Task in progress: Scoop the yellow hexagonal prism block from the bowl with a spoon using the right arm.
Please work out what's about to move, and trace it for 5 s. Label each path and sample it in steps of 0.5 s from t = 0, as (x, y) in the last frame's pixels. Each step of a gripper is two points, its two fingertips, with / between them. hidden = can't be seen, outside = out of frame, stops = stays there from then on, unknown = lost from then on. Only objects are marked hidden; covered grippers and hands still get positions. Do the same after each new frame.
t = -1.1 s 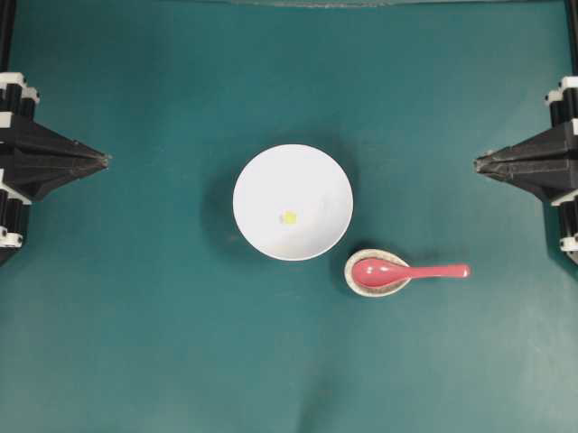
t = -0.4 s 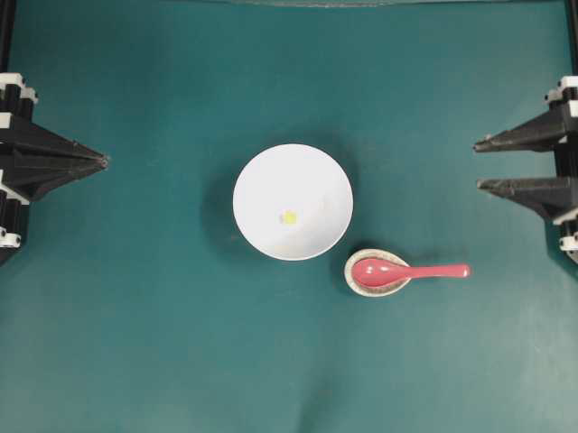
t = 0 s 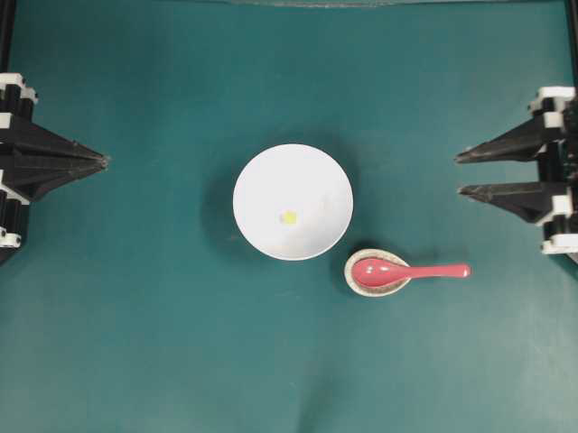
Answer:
red spoon: (407, 272) (407, 272) (407, 272) (407, 272) (407, 272) (407, 272) (407, 272) (408, 272) (409, 272) (388, 235) (368, 205)
robot's right gripper: (470, 205)/(466, 143) (431, 216)/(430, 164) (426, 260)/(423, 211) (424, 284)/(420, 237) (424, 290)/(420, 244) (426, 290)/(422, 245) (427, 292)/(423, 246) (426, 285)/(423, 254) (432, 286)/(427, 253) (417, 247)/(416, 214) (384, 215)/(387, 184)

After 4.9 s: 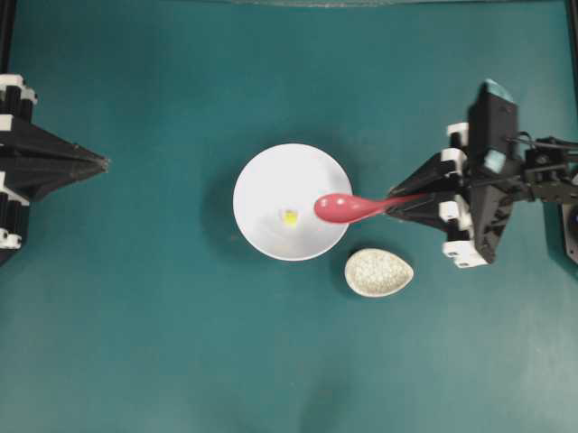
red spoon: (371, 206) (355, 204) (345, 203) (337, 202) (330, 204) (321, 205) (299, 197) (287, 193) (284, 192) (285, 181) (305, 154)
yellow hexagonal block: (289, 217) (289, 217) (289, 217) (289, 217) (284, 216) (277, 215) (255, 205) (243, 199) (244, 196) (246, 184) (263, 155)
robot's right gripper: (391, 219)/(393, 187) (371, 211)/(374, 180) (357, 218)/(361, 189) (349, 215)/(352, 184) (345, 217)/(349, 188) (327, 215)/(331, 186) (303, 205)/(308, 176) (295, 202)/(299, 172) (292, 200)/(297, 169) (291, 193)/(296, 161) (334, 165)/(338, 129)

